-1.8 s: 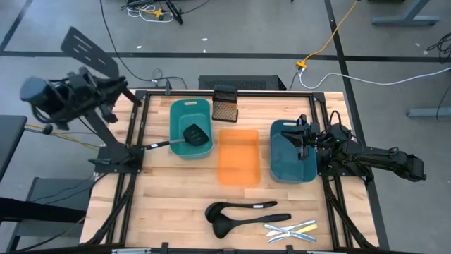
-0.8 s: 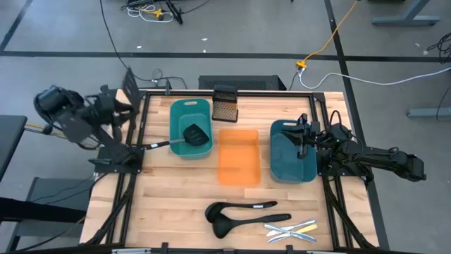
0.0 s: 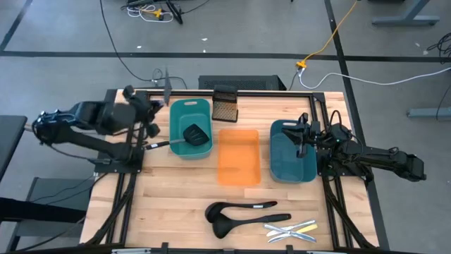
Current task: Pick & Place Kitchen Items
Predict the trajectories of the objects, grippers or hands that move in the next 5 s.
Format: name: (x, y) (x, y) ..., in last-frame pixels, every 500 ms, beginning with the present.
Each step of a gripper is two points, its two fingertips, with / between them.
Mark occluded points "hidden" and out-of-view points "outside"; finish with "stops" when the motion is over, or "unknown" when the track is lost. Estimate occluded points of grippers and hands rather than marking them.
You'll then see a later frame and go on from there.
slotted spatula with red band: (166, 93) (178, 88) (172, 84) (170, 85) (173, 89) (176, 92) (179, 97) (182, 102) (185, 107) stops
robot's left gripper: (160, 101)/(163, 105) (170, 96)/(172, 99) (162, 82)/(162, 85) (160, 77)/(159, 80) (167, 80)/(165, 82) (171, 84)/(169, 87) (171, 88)/(169, 90) (176, 91)/(174, 93) (181, 96)/(178, 98) (182, 99)/(178, 102) (181, 94)/(177, 98)

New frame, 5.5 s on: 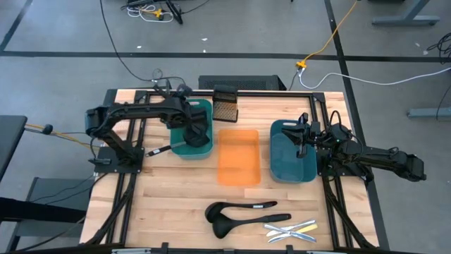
robot's left gripper: (176, 94)/(174, 97) (179, 104)/(179, 105) (177, 105)/(177, 105) (178, 117)/(178, 117) (177, 122)/(177, 122) (176, 120)/(176, 120) stops
robot's right gripper: (281, 130)/(281, 128) (281, 130)/(281, 128) (281, 130)/(281, 128) (281, 130)/(281, 129) (282, 129)/(282, 129) (285, 152)/(285, 152) (295, 198)/(295, 197) (292, 232)/(290, 221) (297, 250)/(295, 236) (289, 244)/(290, 231) (284, 236)/(286, 223)

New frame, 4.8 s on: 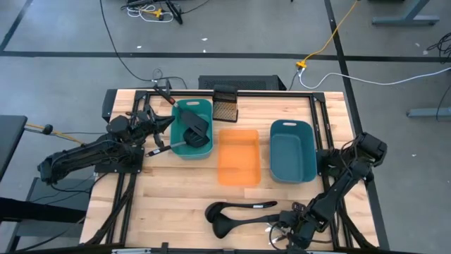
robot's right gripper: (287, 239)/(289, 227) (282, 234)/(283, 221) (276, 222)/(276, 220) (274, 222)/(273, 216) (277, 224)/(277, 217) (269, 209)/(269, 201) (259, 211)/(258, 204) (257, 210)/(257, 201) (256, 207)/(255, 203) (256, 207)/(256, 202) (252, 208)/(252, 203)

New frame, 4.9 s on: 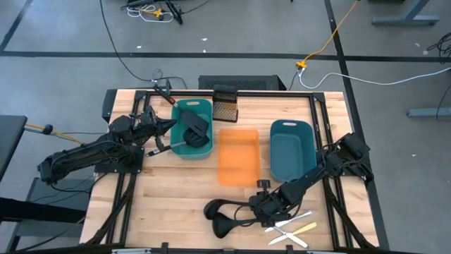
black spoon with white label: (234, 206) (231, 201) (231, 201) (231, 201) (231, 201) (231, 201) (229, 198) (226, 193) stops
black ladle: (245, 222) (245, 222) (245, 222) (245, 222) (245, 222) (245, 220) (237, 207) (232, 204) stops
robot's right gripper: (255, 208)/(255, 203) (253, 206)/(252, 199) (259, 216)/(257, 206) (260, 229)/(258, 219) (261, 228)/(259, 218) (258, 223)/(257, 214) (246, 211)/(246, 207) (240, 207)/(239, 200) (249, 213)/(247, 202) (290, 230)/(288, 220) (293, 228)/(292, 219)

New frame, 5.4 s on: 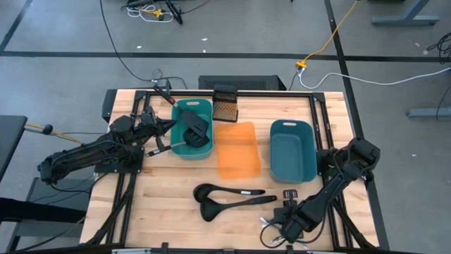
silver table knife: (284, 233) (279, 232) (277, 230) (277, 229) (277, 229) (277, 229) (278, 223) (280, 217) (280, 214) (279, 218) (278, 219)
silver table knife: (286, 221) (282, 218) (280, 214) (278, 212) (279, 213) (279, 213) (281, 211) stops
robot's left gripper: (177, 121)/(177, 121) (179, 128)/(179, 128) (183, 130)/(183, 130) (196, 147)/(196, 147) (221, 176)/(221, 176) (242, 214)/(242, 215) (256, 216)/(254, 220) (257, 212)/(254, 217) stops
robot's right gripper: (286, 219)/(285, 210) (279, 214)/(279, 209) (278, 212)/(278, 210) (278, 212)/(278, 209) (276, 214)/(276, 208) (270, 234)/(269, 227) (272, 239)/(272, 232) (271, 235)/(273, 225) (273, 230)/(275, 220) (276, 227)/(278, 218) (275, 223)/(276, 216)

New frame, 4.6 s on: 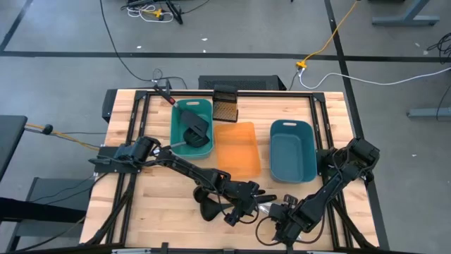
black ladle: (233, 205) (233, 205) (233, 205) (233, 203) (233, 199) (233, 198) (233, 198) (233, 198) (233, 197) stops
yellow-handled knife: (293, 231) (292, 229) (289, 224) (286, 220) (285, 218) (284, 217) stops
robot's left gripper: (257, 212)/(254, 217) (257, 211)/(254, 216) (250, 211)/(247, 216) (246, 205)/(241, 215) (240, 204)/(236, 213) (236, 207)/(235, 210) (236, 207)/(235, 209) (236, 206)/(235, 209) (235, 208)/(234, 211) (236, 206)/(235, 208) (230, 198)/(226, 207)
robot's right gripper: (276, 226)/(278, 218) (274, 222)/(274, 217) (265, 220)/(266, 218) (255, 216)/(256, 214) (249, 212)/(249, 210) (246, 211)/(246, 209) (247, 215)/(247, 213) (254, 223)/(254, 215) (256, 226)/(257, 218) (257, 222)/(258, 216) (256, 220)/(257, 215)

